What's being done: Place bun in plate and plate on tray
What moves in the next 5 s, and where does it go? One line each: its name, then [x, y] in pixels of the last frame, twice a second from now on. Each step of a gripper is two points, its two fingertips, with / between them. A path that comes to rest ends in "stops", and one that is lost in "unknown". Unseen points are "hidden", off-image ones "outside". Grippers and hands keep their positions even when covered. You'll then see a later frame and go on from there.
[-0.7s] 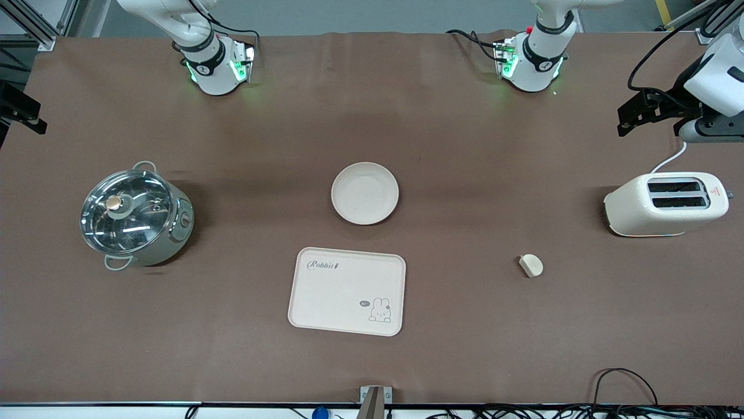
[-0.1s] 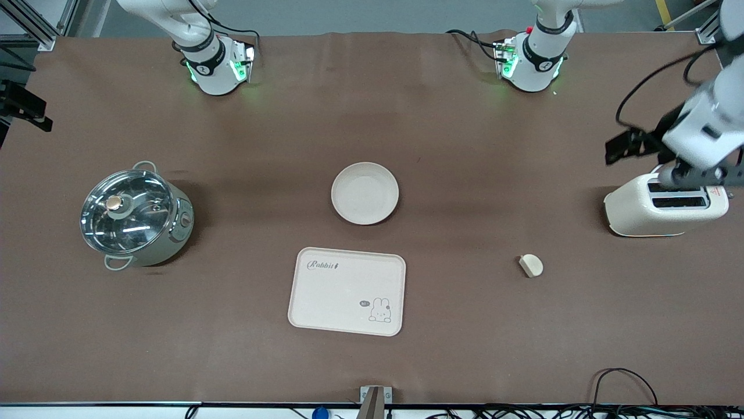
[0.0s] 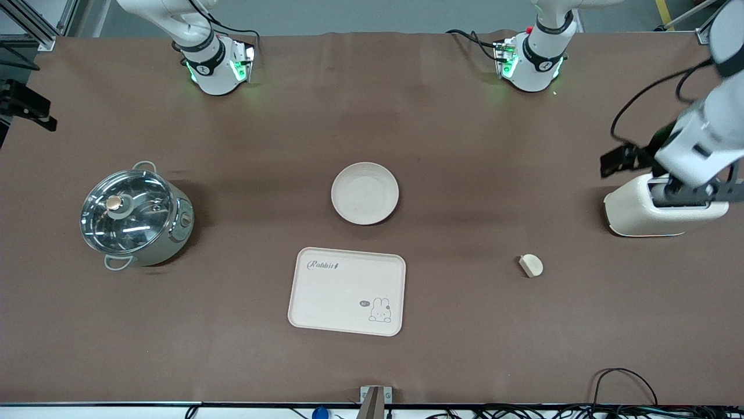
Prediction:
small cream bun: [531, 265] [531, 265] [531, 265] [531, 265] [519, 262] [470, 245] [408, 218] [379, 205] hidden hidden [355, 194]
robot's left gripper: [604, 173]/[651, 173] [567, 245]/[605, 244] [547, 269]/[575, 257] [525, 276]/[547, 260] [526, 270]/[533, 265] [473, 254]/[477, 251] [392, 214]/[398, 211] [368, 198]/[375, 194] [360, 210]/[380, 195] [401, 232]/[429, 211] [514, 233]/[554, 218]
robot's right gripper: outside/[54, 127] [108, 173]/[149, 169] [218, 207]/[247, 205] [267, 214]/[294, 212] [286, 201]/[312, 200] [294, 178]/[316, 173] [311, 178]/[331, 174] [323, 190]/[340, 187] [327, 191]/[339, 189] [330, 191]/[337, 190] [334, 192]/[335, 192]

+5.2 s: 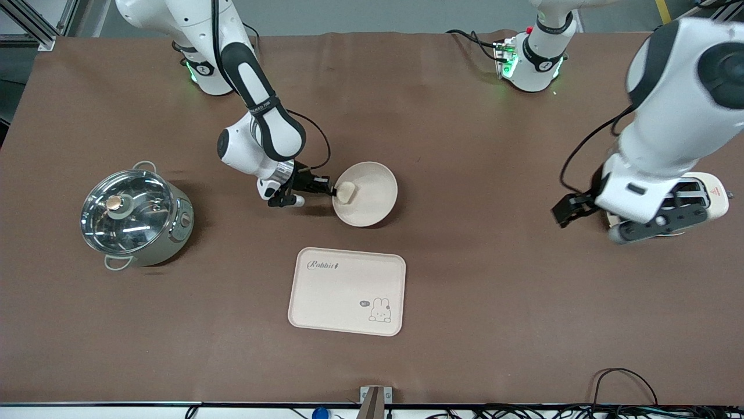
small cream bun: [345, 192] [346, 196] [332, 216] [332, 246] [321, 277] [323, 284] stops
round cream plate: [365, 194] [366, 199] [353, 216] [353, 247] [341, 279] [344, 288] stops
robot's left gripper: [562, 223]/[607, 211] [615, 211]/[665, 202] [651, 183]/[706, 180] [614, 149]/[666, 148] [607, 133]/[657, 132] [605, 140]/[654, 139] [607, 145]/[656, 144] [616, 145]/[666, 144] [614, 144]/[664, 143] [607, 140]/[657, 140] [595, 137]/[645, 138]
robot's right gripper: [335, 193]/[336, 193] [334, 199]/[335, 198] [318, 219]/[320, 219] [315, 248]/[316, 248] [303, 281]/[304, 281] [307, 288]/[308, 288] [300, 292]/[312, 292] [290, 284]/[311, 284] [250, 265]/[284, 262] [160, 228]/[207, 226] [48, 153]/[100, 157]

